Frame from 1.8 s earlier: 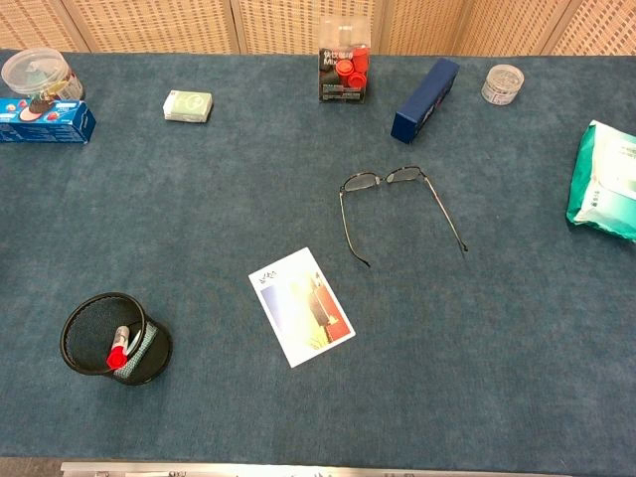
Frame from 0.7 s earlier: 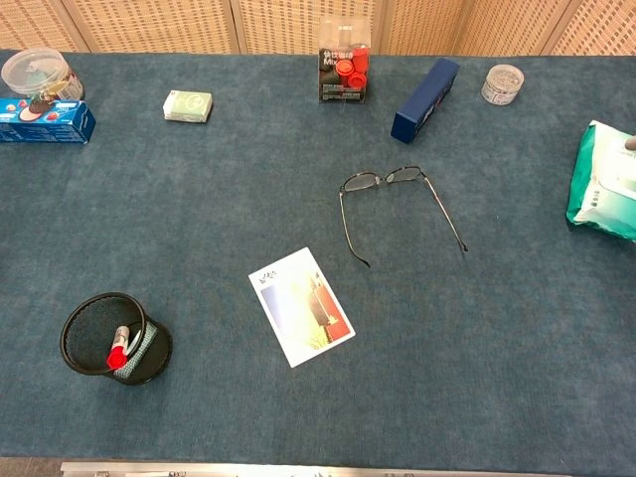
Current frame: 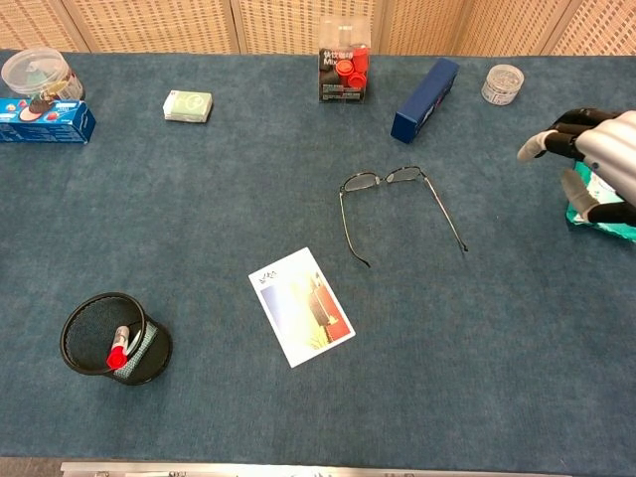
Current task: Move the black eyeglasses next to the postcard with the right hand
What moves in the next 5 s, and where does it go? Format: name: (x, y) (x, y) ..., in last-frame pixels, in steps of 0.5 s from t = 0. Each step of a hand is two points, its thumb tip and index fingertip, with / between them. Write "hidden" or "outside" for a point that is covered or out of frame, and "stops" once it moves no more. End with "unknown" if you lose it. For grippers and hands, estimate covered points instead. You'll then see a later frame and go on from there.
black eyeglasses: (396, 203) (396, 203) (396, 203) (396, 203) (396, 203) (396, 203) (396, 202) (403, 193) (396, 176) (376, 158) (362, 150)
right robot hand: (565, 174)/(520, 158) (507, 177)/(472, 173) (457, 181)/(429, 184) (425, 188)/(400, 194) (412, 190)/(388, 196) (407, 187)/(384, 195) (409, 184)/(388, 193) (399, 176)/(379, 183) (381, 166)/(358, 172) (365, 163)/(342, 167) (361, 160)/(336, 163)

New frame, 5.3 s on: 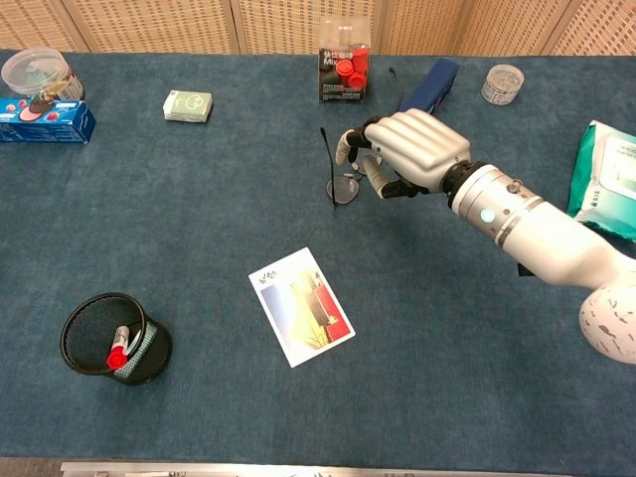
black eyeglasses: (359, 155) (355, 155) (355, 155) (355, 155) (354, 155) (350, 156) (345, 164) (343, 180) (346, 205) (348, 217) (349, 220)
right robot hand: (368, 158)/(340, 162) (376, 159)/(349, 155) (362, 176)/(340, 143) (342, 179)/(327, 142) (327, 186)/(313, 150) (318, 193)/(305, 161) (322, 200)/(310, 177) (337, 210)/(327, 198) (356, 235)/(343, 221) (363, 259)/(337, 227) (366, 261)/(332, 218)

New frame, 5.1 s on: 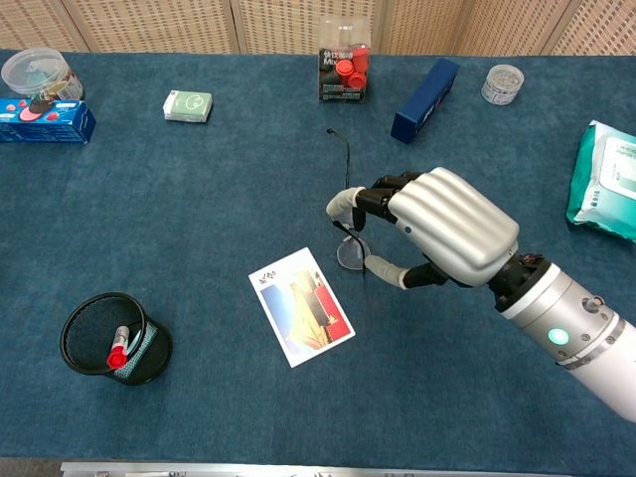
right robot hand: (367, 260)/(331, 216) (350, 255)/(303, 207) (338, 260)/(281, 220) (327, 249)/(273, 210) (333, 236)/(282, 195) (338, 227)/(290, 187) (340, 220)/(295, 179) (339, 219)/(294, 179) (338, 220)/(290, 179) (347, 218)/(300, 178) (357, 214)/(313, 176)

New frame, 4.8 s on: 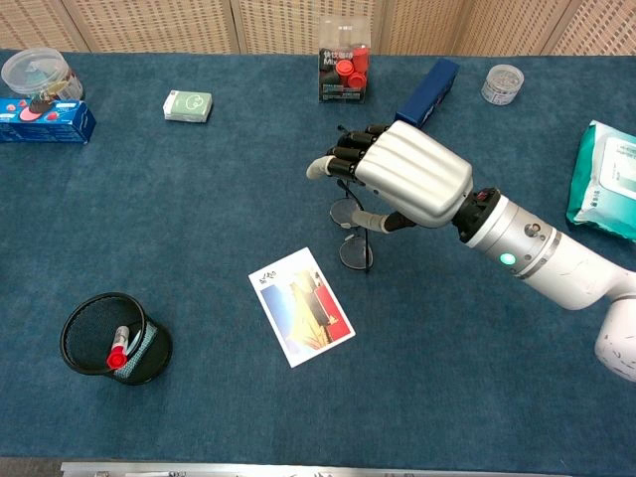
right robot hand: (354, 216)/(309, 176) (363, 213)/(320, 175) (360, 216)/(321, 180) (359, 219)/(321, 184) (357, 220)/(319, 186) (344, 231)/(304, 193) (339, 231)/(295, 184) (348, 196)/(304, 124) (357, 178)/(321, 105) (361, 190)/(326, 123) (363, 207)/(327, 141)

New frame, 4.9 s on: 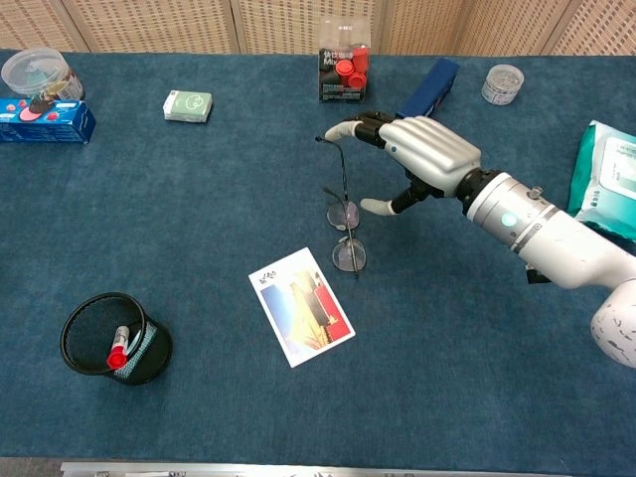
black eyeglasses: (344, 222) (345, 226) (346, 233) stops
right robot hand: (362, 203)/(326, 137) (370, 222)/(332, 156) (383, 251)/(340, 190) (391, 270)/(346, 213) (396, 279)/(351, 225) (396, 282)/(351, 228) (387, 278)/(342, 222) (369, 246)/(323, 190) (351, 216)/(306, 165) (346, 219)/(303, 170) (344, 222)/(302, 175)

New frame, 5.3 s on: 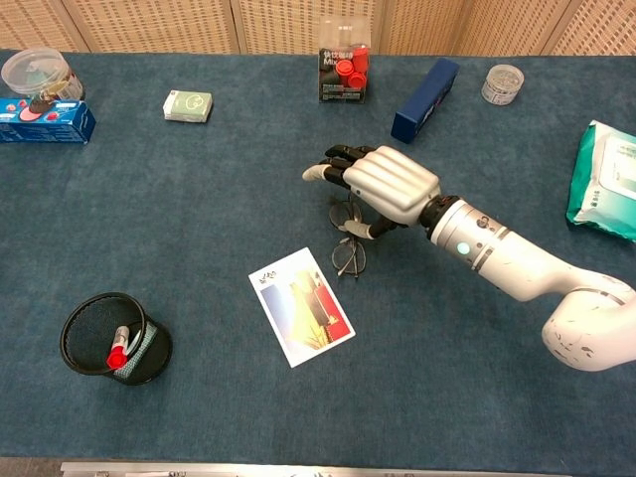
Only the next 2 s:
right robot hand: (346, 225)/(304, 177) (357, 206)/(309, 150) (543, 156)/(509, 86) outside outside

